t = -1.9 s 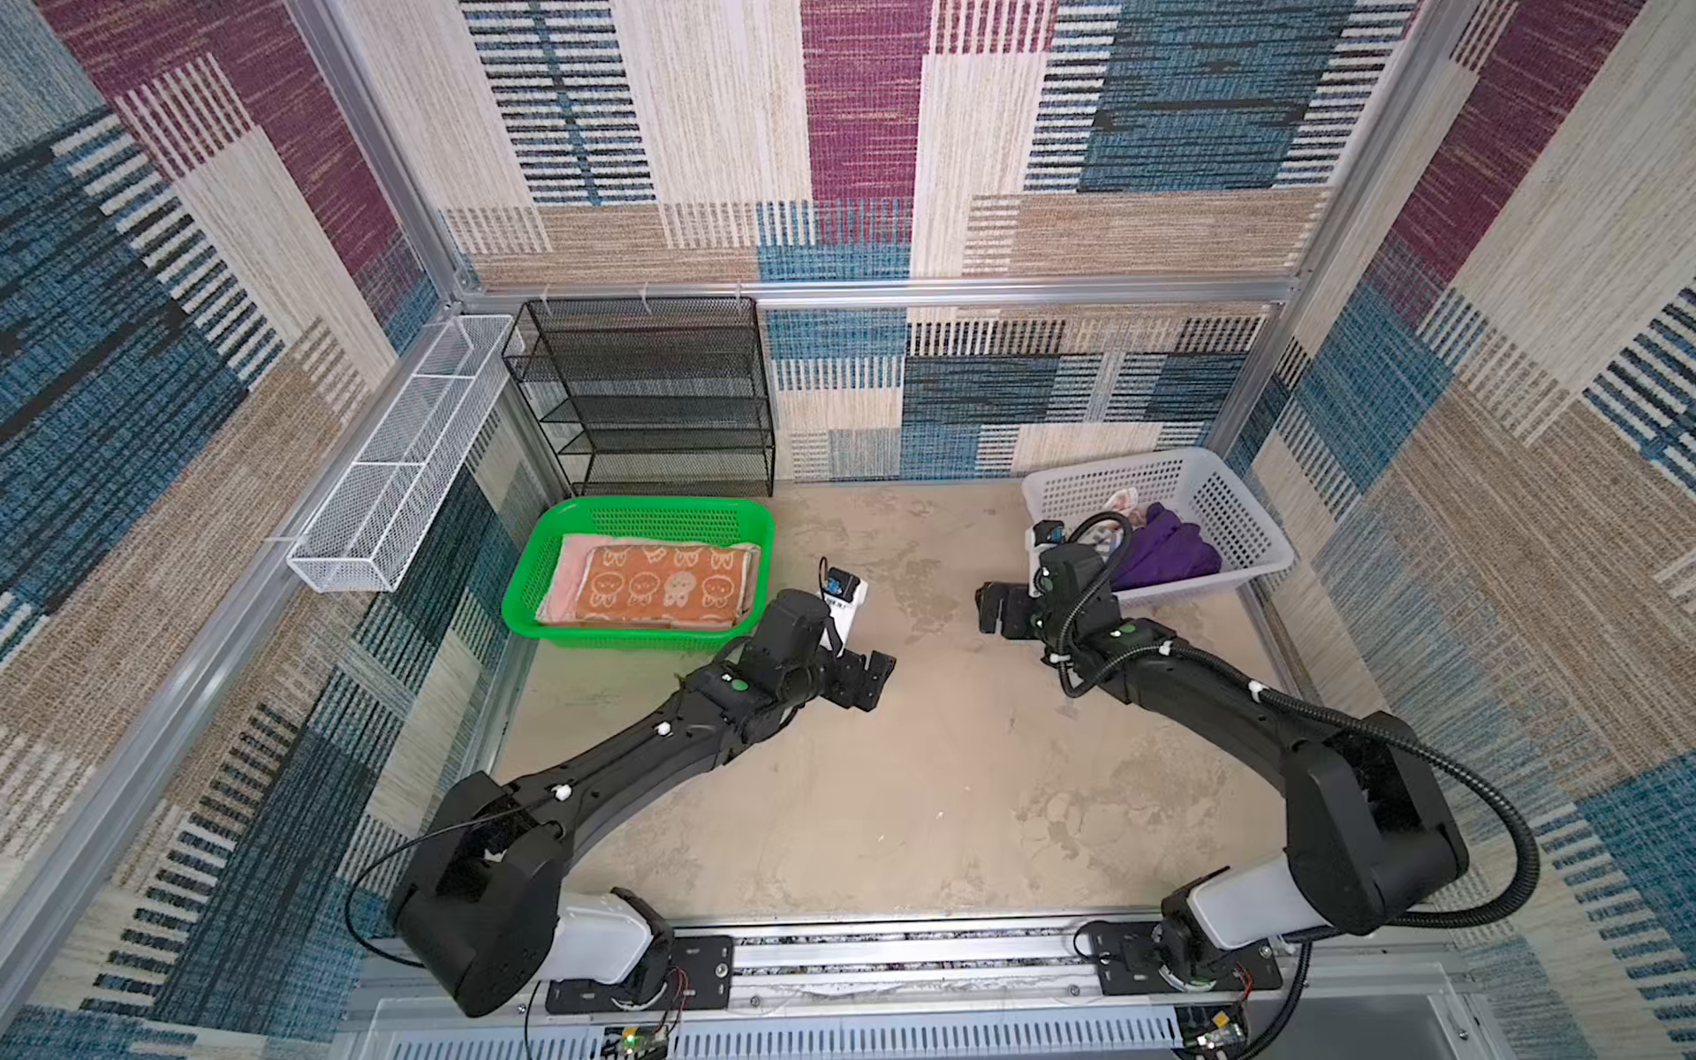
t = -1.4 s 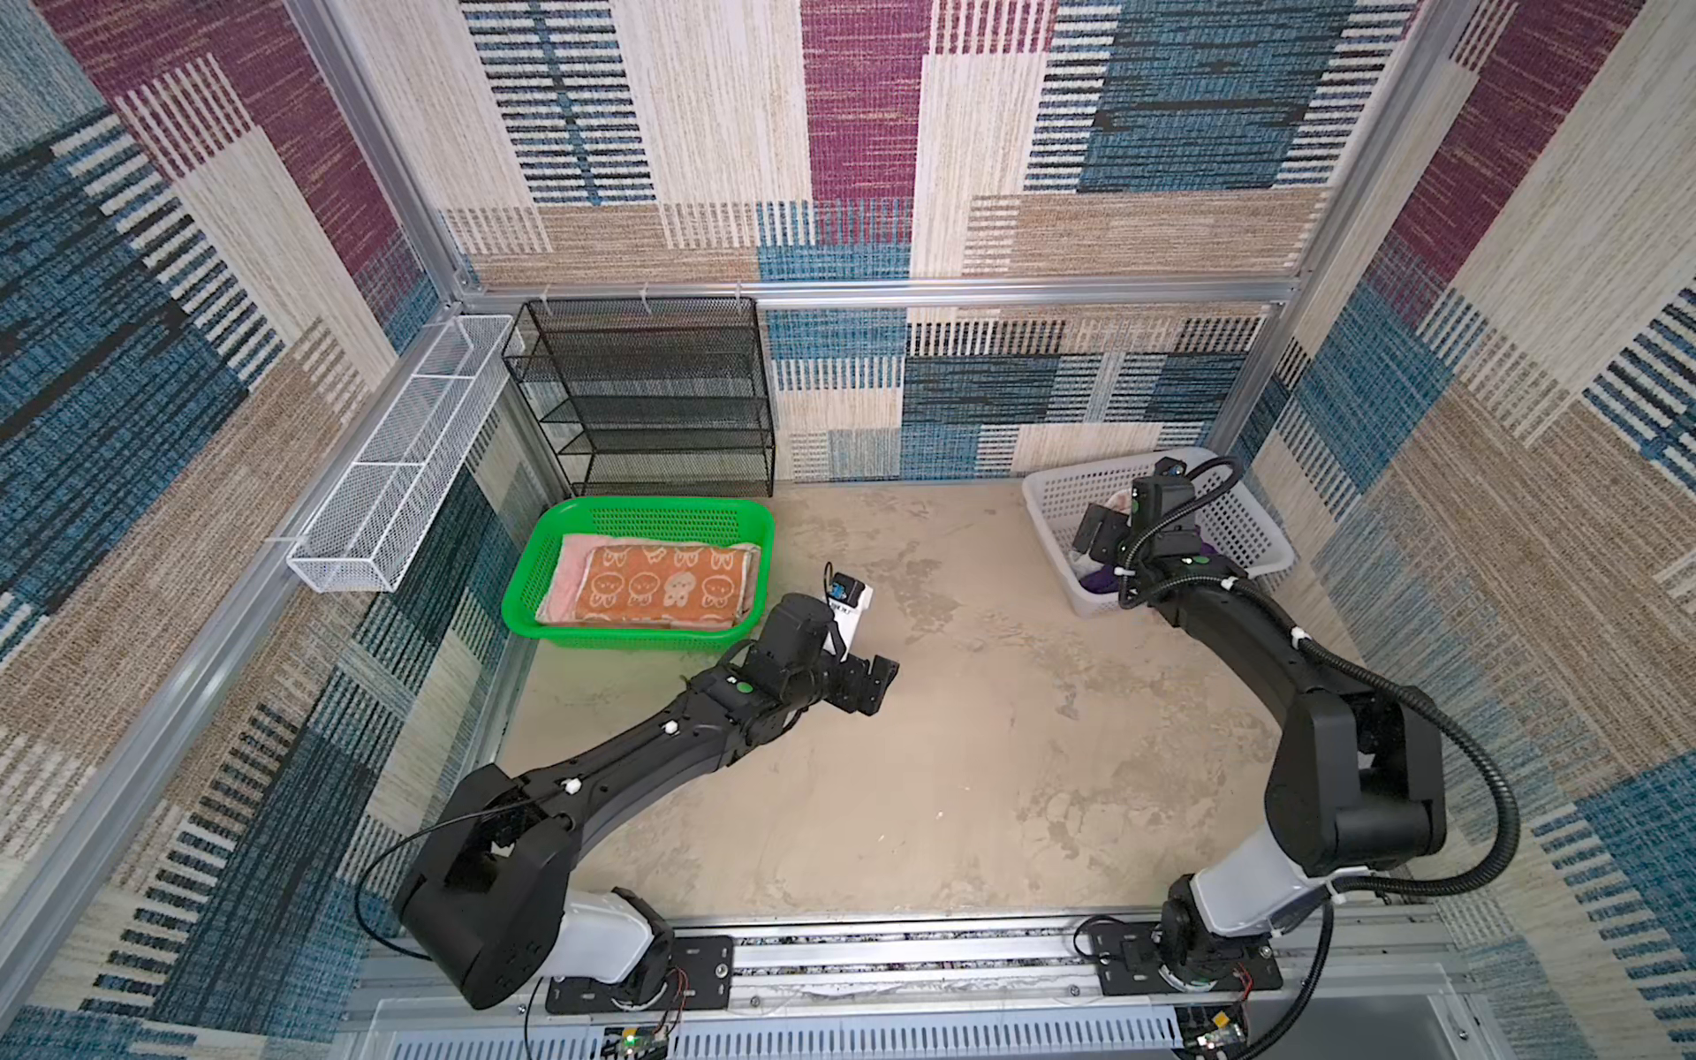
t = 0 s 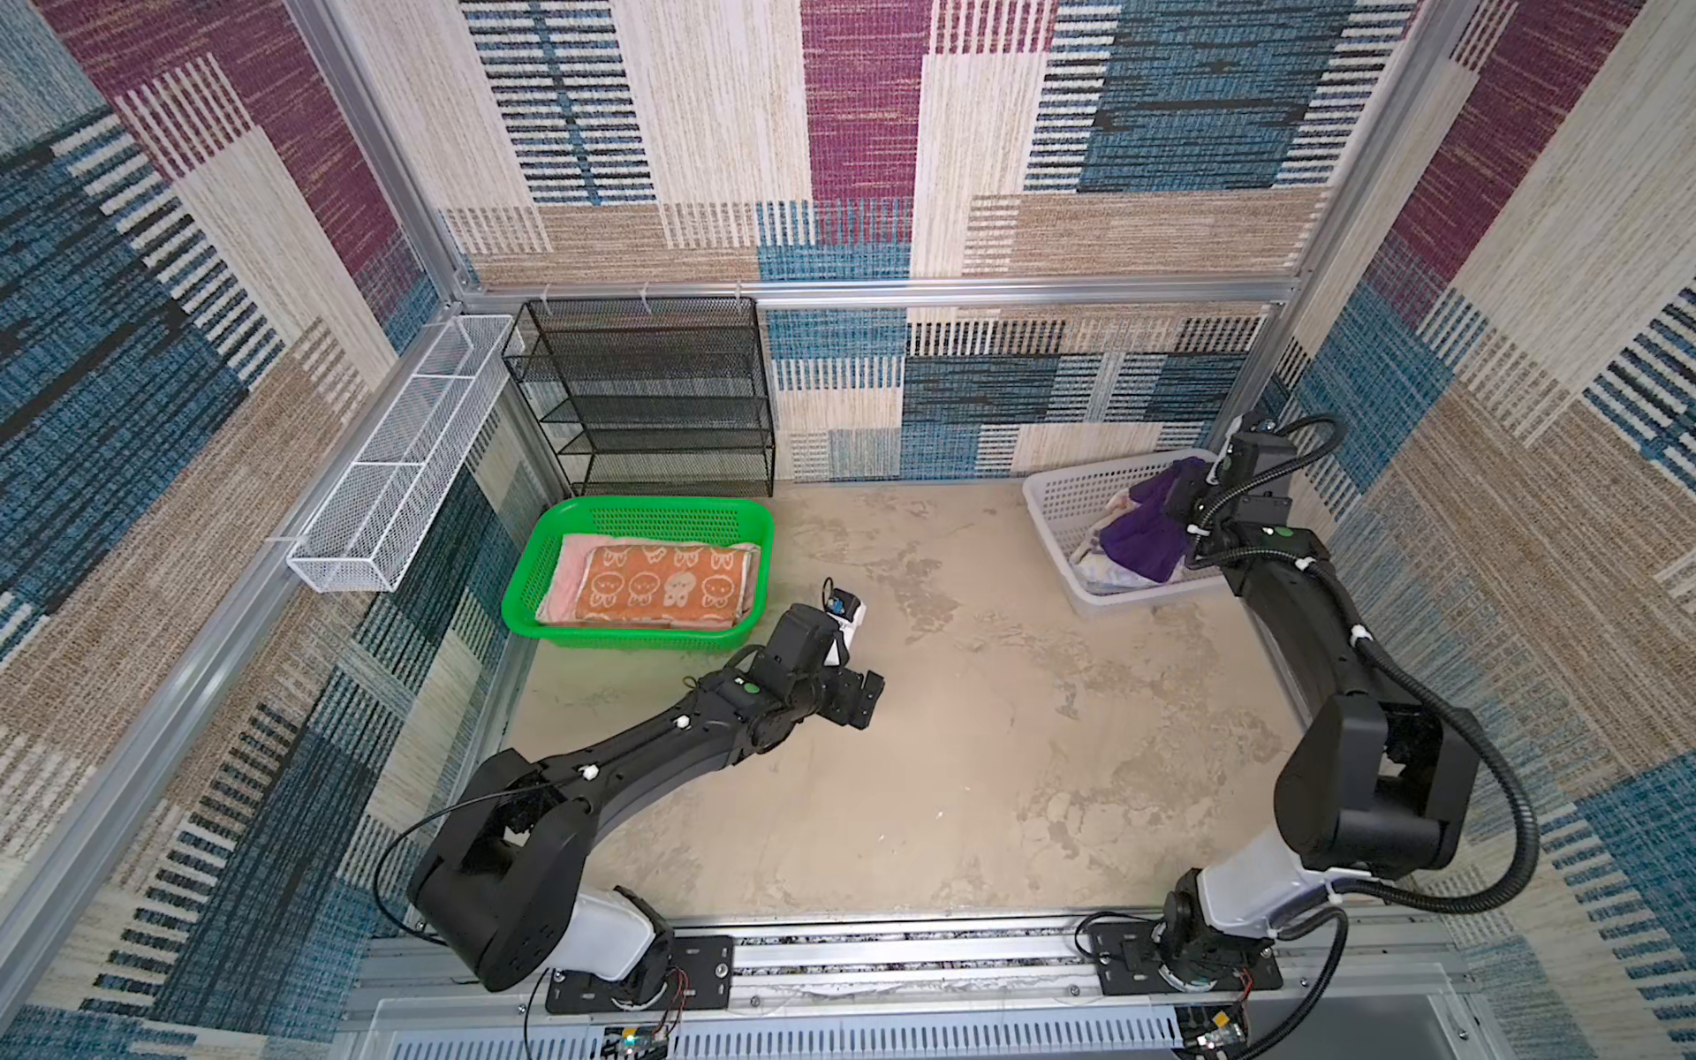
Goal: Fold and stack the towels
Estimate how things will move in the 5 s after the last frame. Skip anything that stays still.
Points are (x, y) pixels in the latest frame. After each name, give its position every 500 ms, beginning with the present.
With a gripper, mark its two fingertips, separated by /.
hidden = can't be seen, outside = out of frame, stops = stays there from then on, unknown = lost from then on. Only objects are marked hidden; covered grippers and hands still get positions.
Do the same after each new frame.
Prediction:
purple towel: (1155, 522) (1102, 536) (991, 623) (974, 672) (972, 670) (972, 663) (970, 649) (967, 646) (971, 652) (979, 658) (983, 661)
robot's left gripper: (826, 662)/(881, 687) (832, 653)/(886, 676) (833, 645)/(887, 666) (835, 652)/(887, 671) (860, 653)/(910, 674) (859, 659)/(909, 681) (849, 645)/(909, 670) (842, 622)/(904, 646) (869, 617)/(925, 638) (904, 621)/(953, 637) (941, 653)/(945, 654)
robot's right gripper: (1195, 483)/(1198, 484) (1132, 481)/(1135, 481) (997, 613)/(999, 613) (966, 652)/(1007, 650) (1004, 663)/(1037, 663) (1001, 668)/(1002, 668) (998, 583)/(999, 583) (967, 670)/(968, 670) (966, 724)/(975, 722) (990, 669)/(1023, 666) (989, 655)/(1022, 654)

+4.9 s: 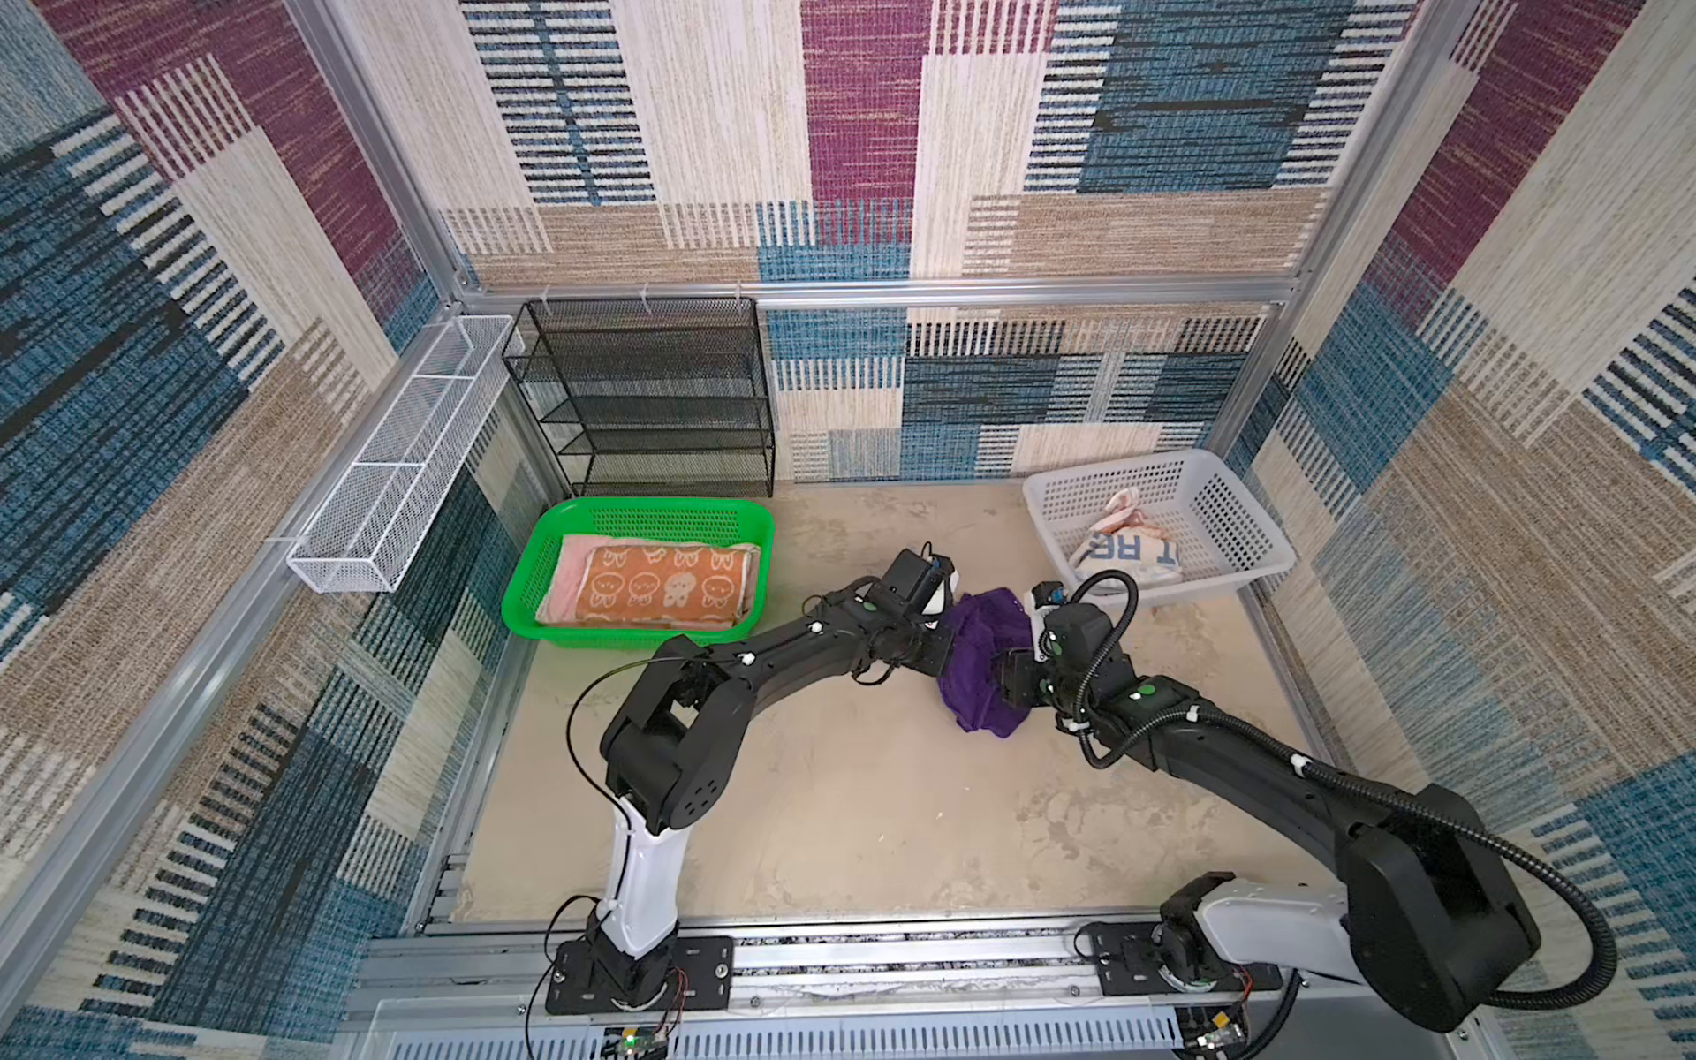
robot's left gripper: (934, 649)/(951, 655) (933, 681)/(935, 682) (937, 712)/(938, 712) (936, 721)/(937, 721) (937, 722)/(938, 722) (924, 703)/(951, 714) (888, 595)/(946, 626) (880, 579)/(934, 611) (852, 578)/(904, 603) (846, 619)/(892, 630) (851, 639)/(878, 642)
robot's right gripper: (993, 662)/(1026, 661) (969, 621)/(1003, 619) (938, 655)/(962, 652) (934, 669)/(949, 666) (926, 654)/(940, 651) (961, 639)/(962, 639) (1035, 599)/(1036, 599) (990, 629)/(991, 629) (970, 735)/(971, 735) (983, 735)/(984, 735) (986, 733)/(987, 733)

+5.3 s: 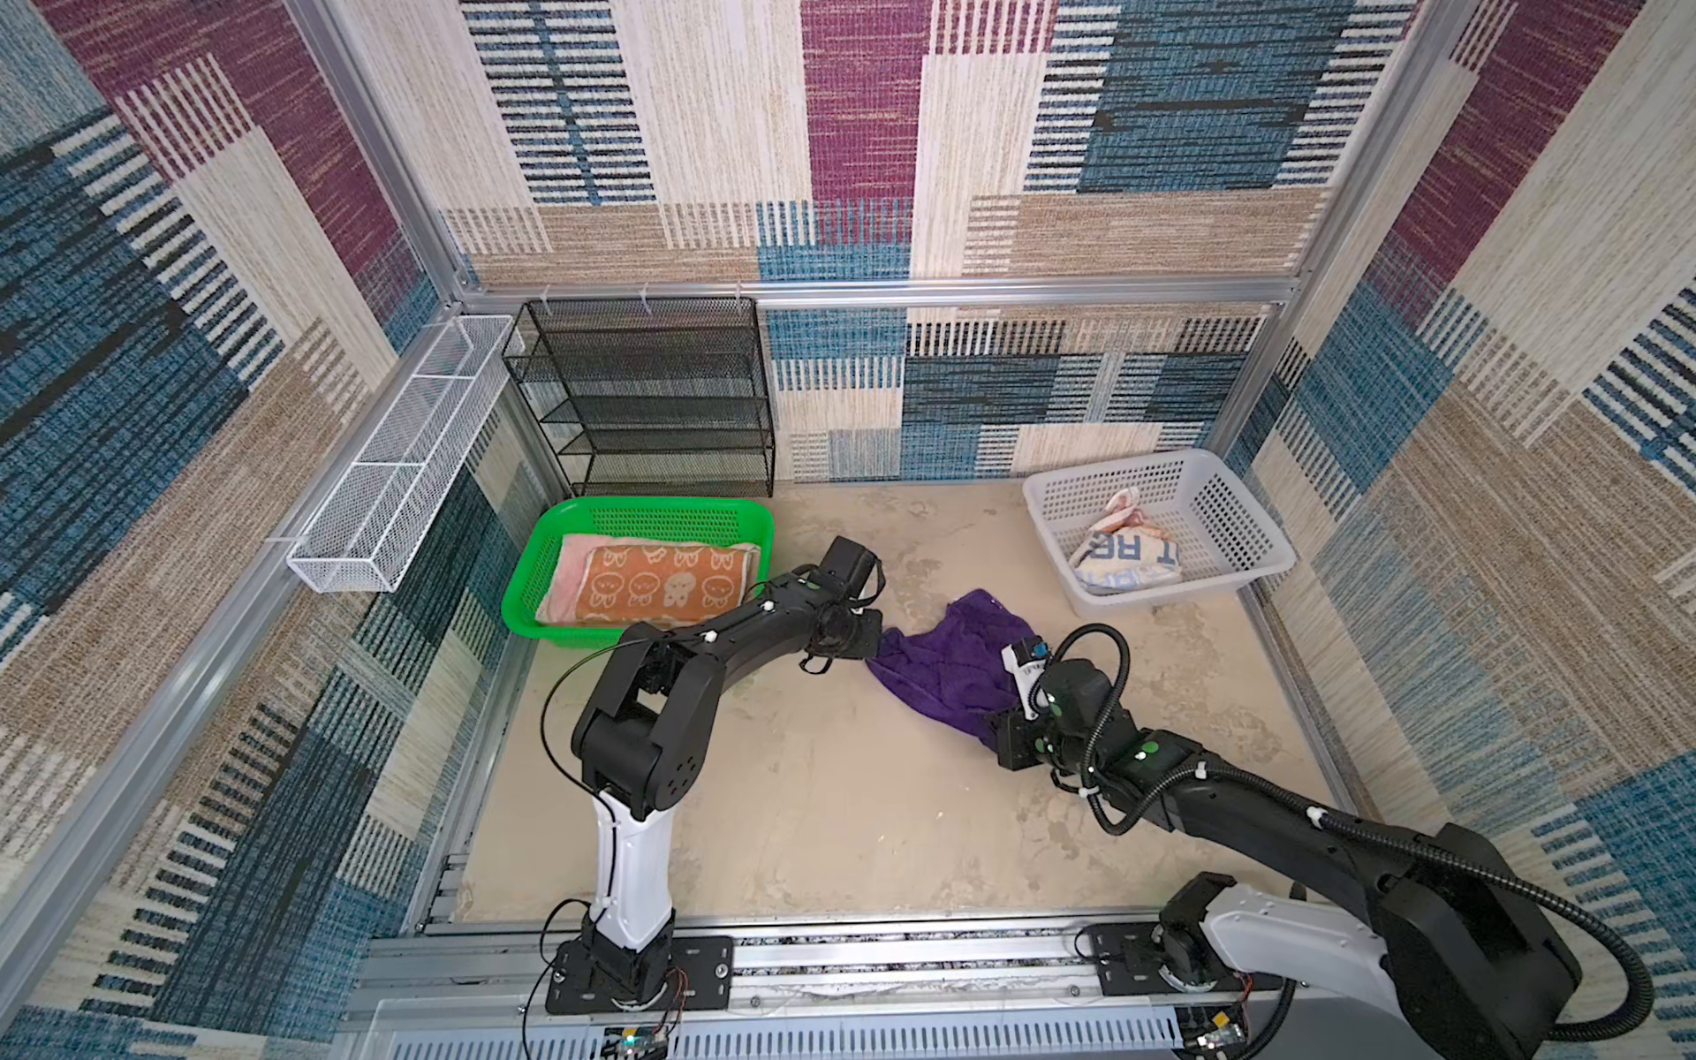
purple towel: (959, 665) (943, 641) (925, 525) (936, 530) (911, 540) (914, 574) (924, 598) (916, 583) (919, 582) (924, 555) (920, 543)
robot's left gripper: (861, 643)/(865, 643) (848, 560)/(850, 560) (824, 448)/(826, 448) (821, 462)/(824, 462) (772, 406)/(775, 406) (731, 446)/(733, 447) (783, 413)/(786, 413) (807, 426)/(809, 426) (821, 464)/(823, 463) (805, 415)/(807, 415) (748, 436)/(751, 437)
robot's right gripper: (987, 720)/(988, 720) (1006, 616)/(1007, 616) (1069, 457)/(1070, 457) (1070, 445)/(1071, 445) (1098, 377)/(1100, 376) (1123, 419)/(1124, 417) (1064, 388)/(1065, 387) (1021, 424)/(1022, 424) (1015, 456)/(1016, 456) (1052, 404)/(1053, 404) (1113, 433)/(1114, 431)

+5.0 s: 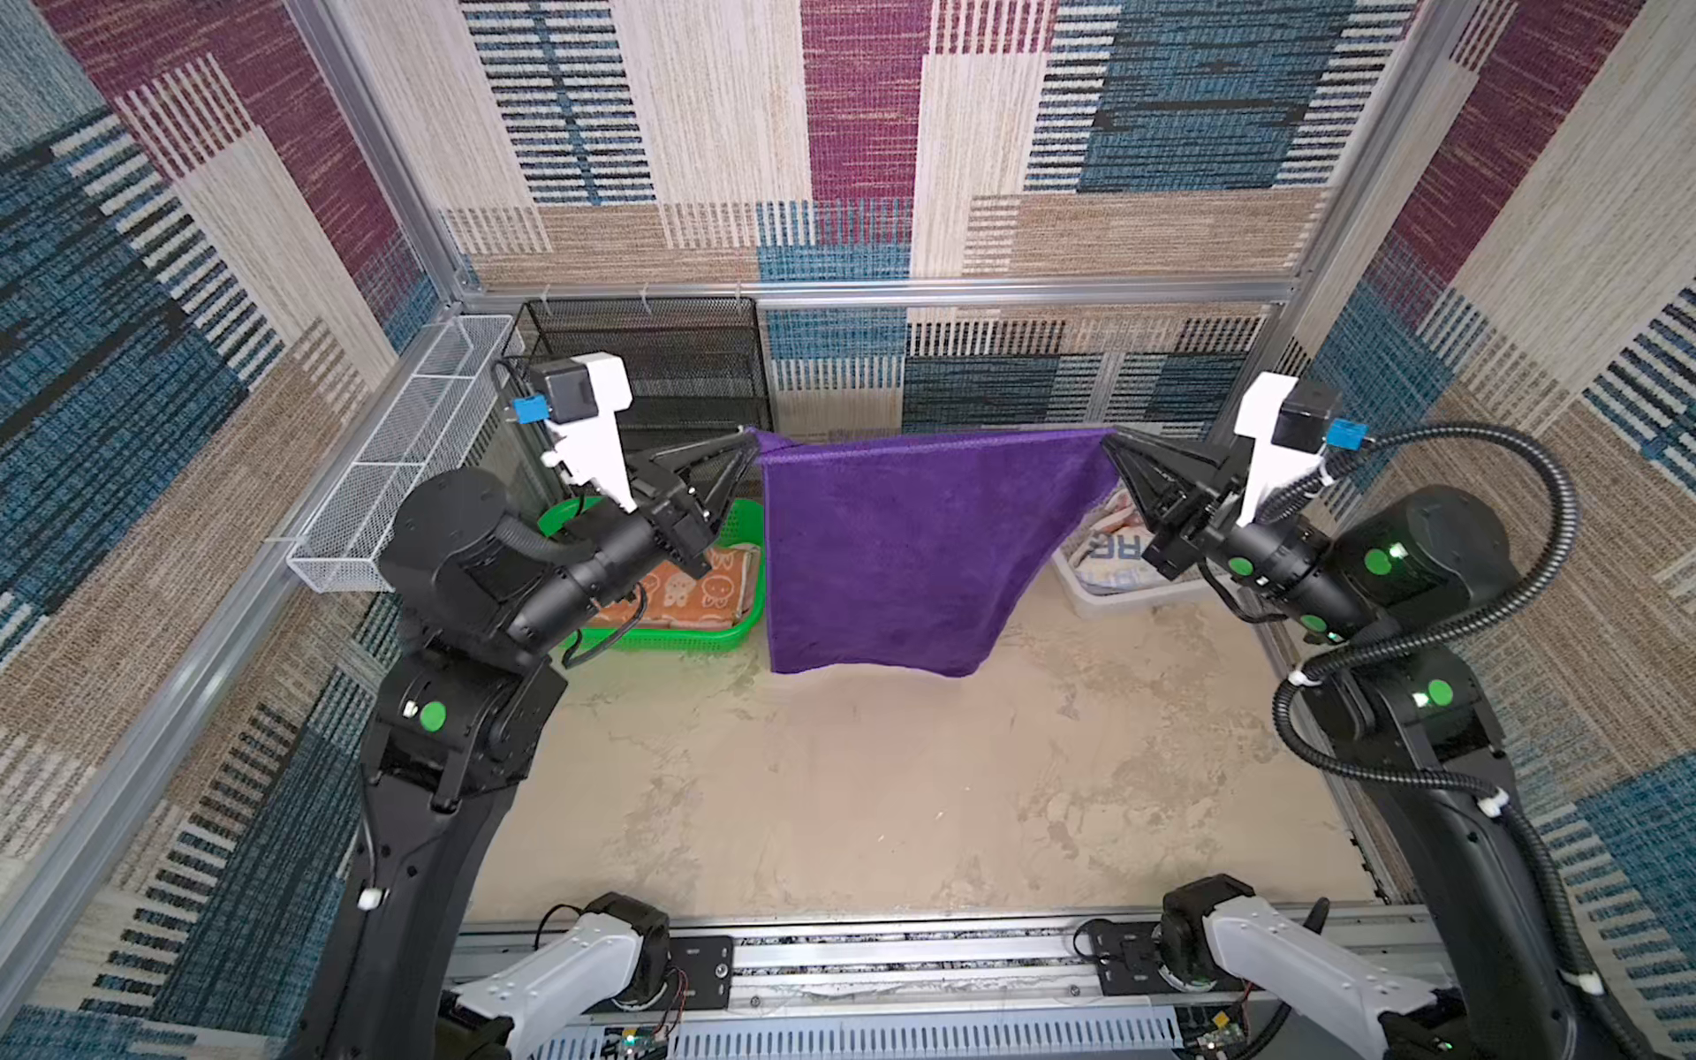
purple towel: (920, 543) (928, 633) (920, 620) (908, 600) (904, 621) (904, 649) (904, 658) (907, 665) stops
robot's left gripper: (749, 436)/(751, 437) (746, 470)/(747, 471) (789, 434)/(792, 434) (807, 469)/(809, 469) (811, 504)/(813, 503) (808, 563)/(810, 562) (806, 647)/(808, 646) (819, 698)/(820, 698) (817, 696)/(827, 694) (787, 697)/(825, 689) (797, 607)/(849, 601)
robot's right gripper: (1112, 433)/(1114, 431) (1139, 458)/(1140, 456) (1070, 415)/(1071, 414) (1019, 461)/(1020, 461) (1000, 511)/(1001, 511) (1008, 580)/(1009, 579) (1006, 671)/(1007, 671) (999, 724)/(1000, 724) (993, 722)/(1009, 722) (1000, 699)/(1026, 700) (1001, 612)/(1029, 617)

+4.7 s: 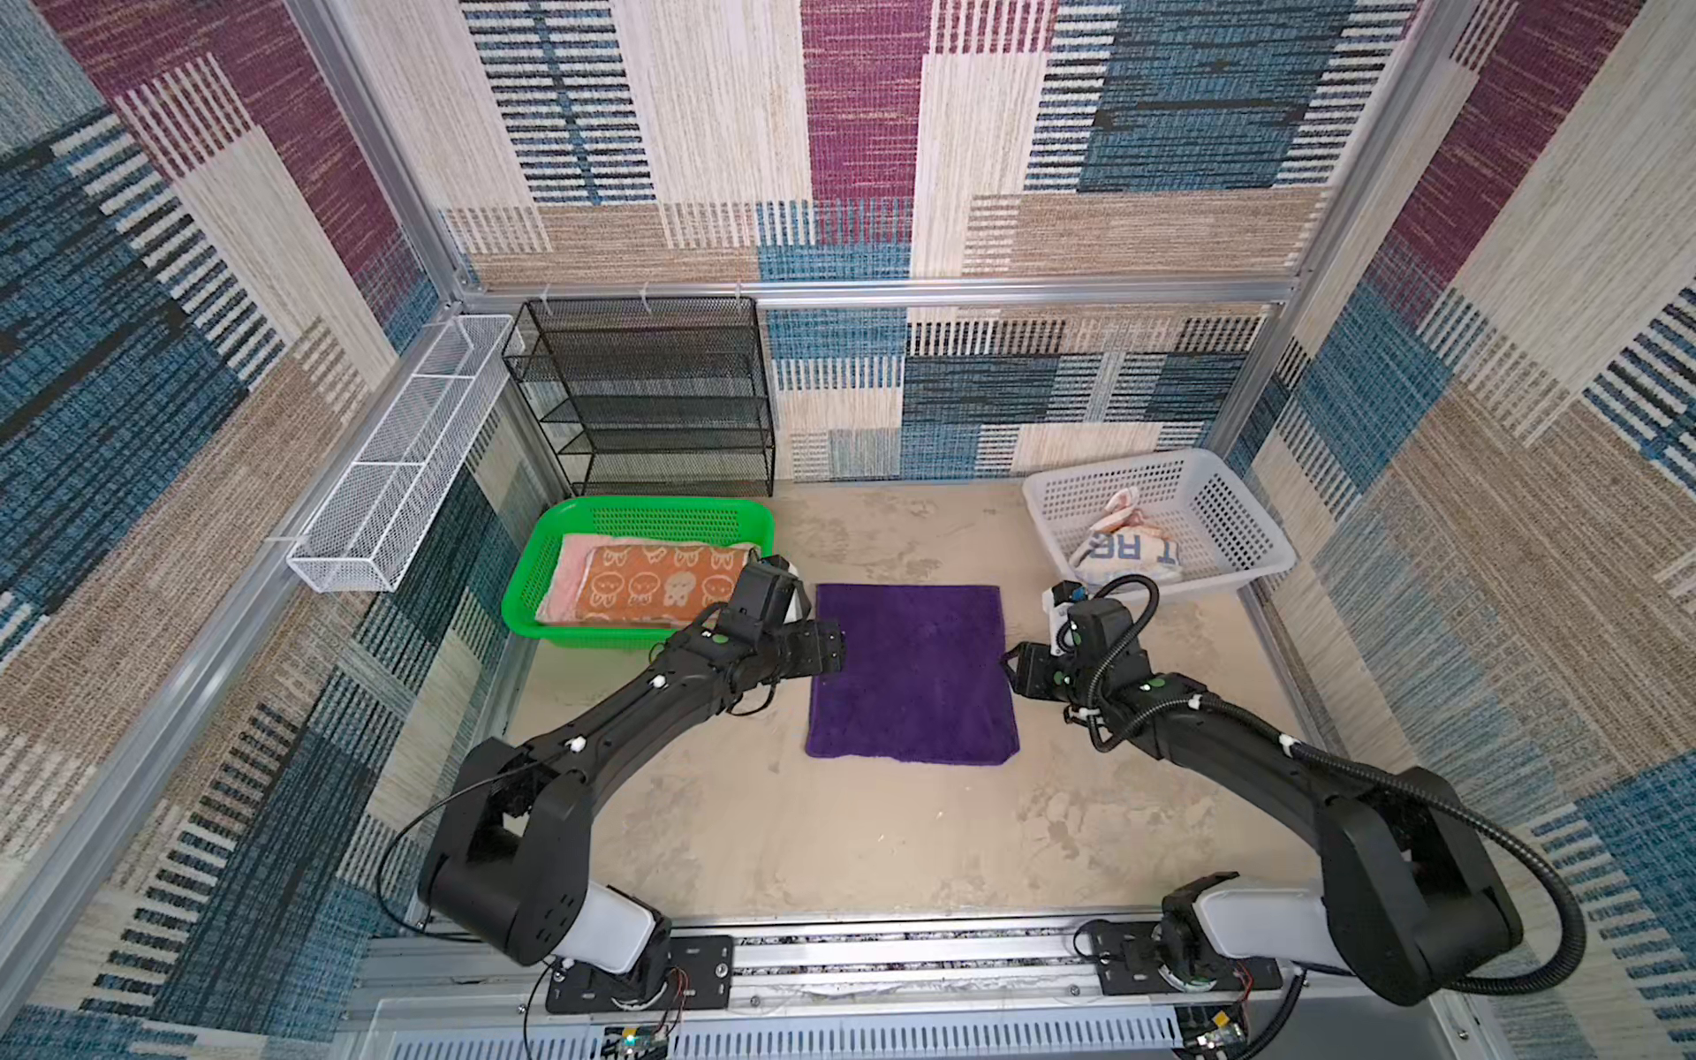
purple towel: (912, 676) (912, 676) (912, 676) (912, 673) (912, 670) (913, 658) (921, 637) (924, 631) (922, 631) (922, 653) (922, 669)
robot's left gripper: (790, 653)/(845, 645) (795, 584)/(842, 577) (804, 588)/(840, 582) (820, 589)/(834, 587) (833, 589)/(836, 589) (828, 566)/(830, 565) (813, 561)/(816, 561) (820, 558)/(822, 558) (835, 540)/(838, 539) (825, 592)/(827, 591) (830, 649)/(832, 649)
robot's right gripper: (1003, 660)/(1031, 663) (994, 588)/(1020, 593) (987, 583)/(1012, 587) (987, 581)/(1003, 584) (989, 588)/(991, 588) (1005, 561)/(1007, 561) (1036, 550)/(1037, 550) (1039, 559)/(1040, 559) (1025, 552)/(1026, 552) (1038, 598)/(1039, 598) (1031, 687)/(1032, 687)

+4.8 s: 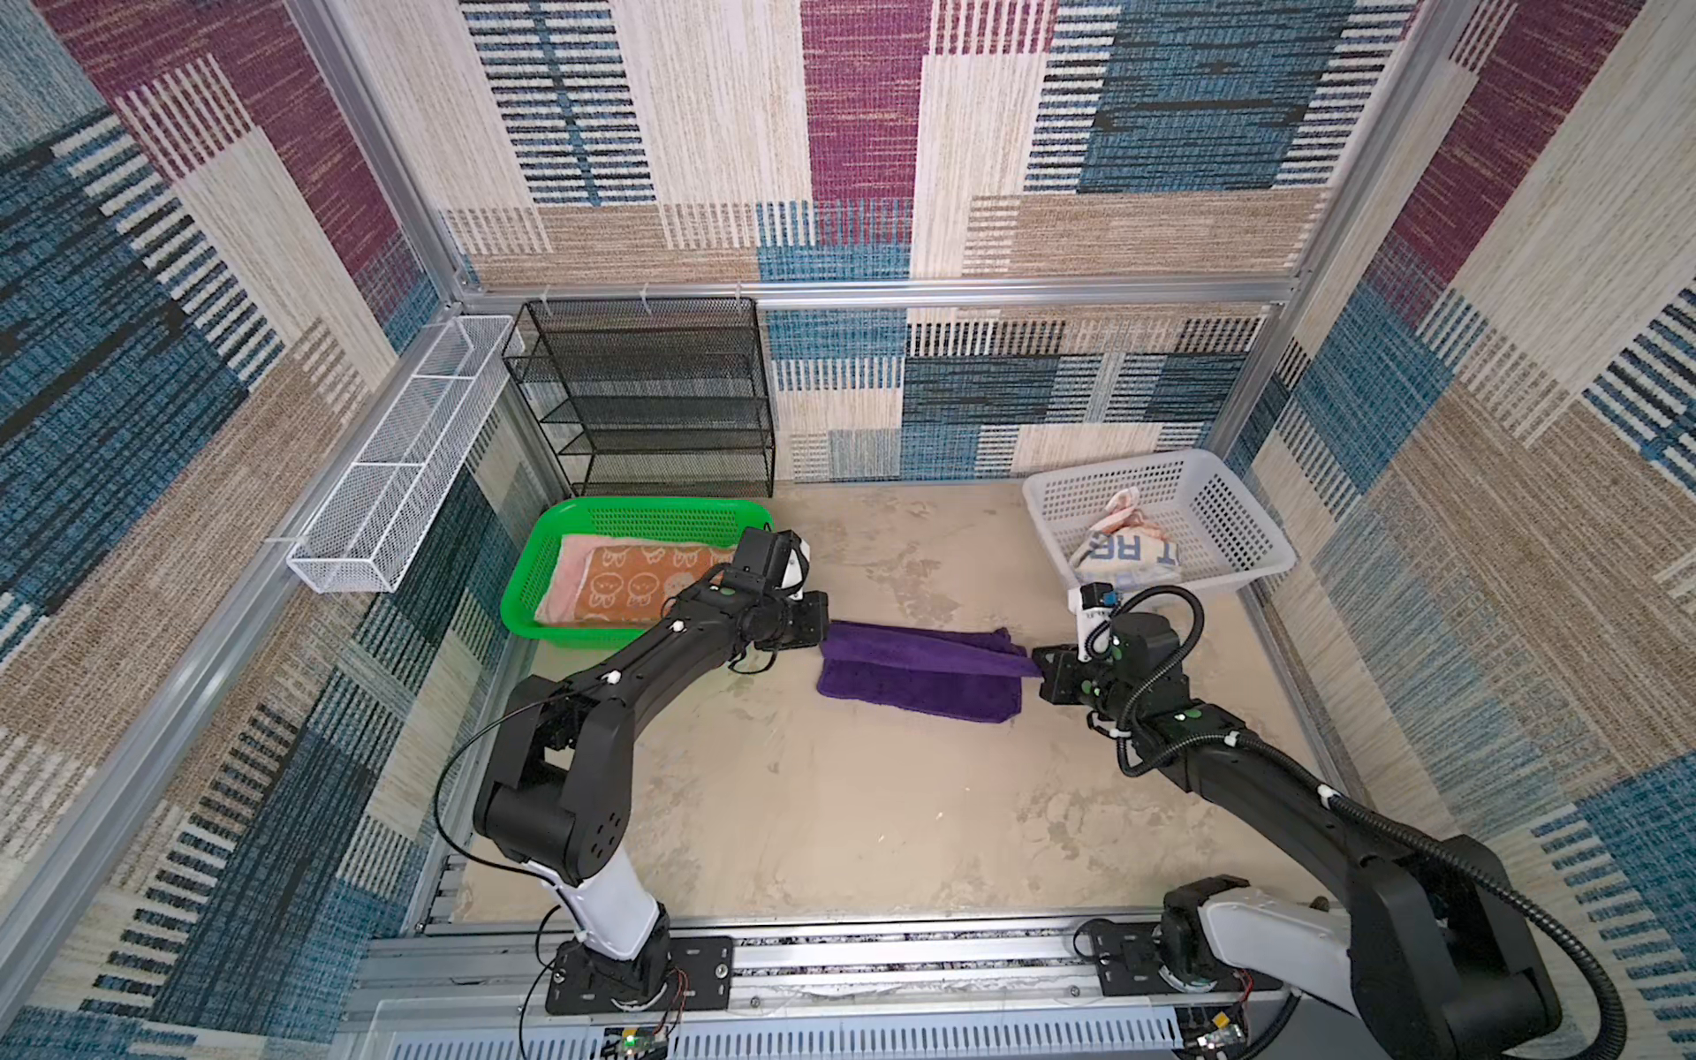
robot's left gripper: (823, 626)/(825, 626) (828, 659)/(838, 658) (819, 655)/(841, 653) (863, 658)/(882, 658) (859, 688)/(874, 687) (857, 686)/(872, 685) (851, 693)/(865, 692) (838, 715)/(852, 714) (828, 705)/(843, 705) (819, 697)/(843, 695) (798, 694)/(833, 688)
robot's right gripper: (1035, 652)/(1036, 652) (1022, 699)/(1034, 701) (1023, 672)/(1044, 675) (1003, 649)/(1020, 652) (1020, 644)/(1021, 644) (1023, 636)/(1051, 642) (1005, 683)/(1042, 685) (1016, 724)/(1053, 728) (1004, 690)/(1038, 693) (970, 716)/(992, 717) (983, 724)/(999, 724)

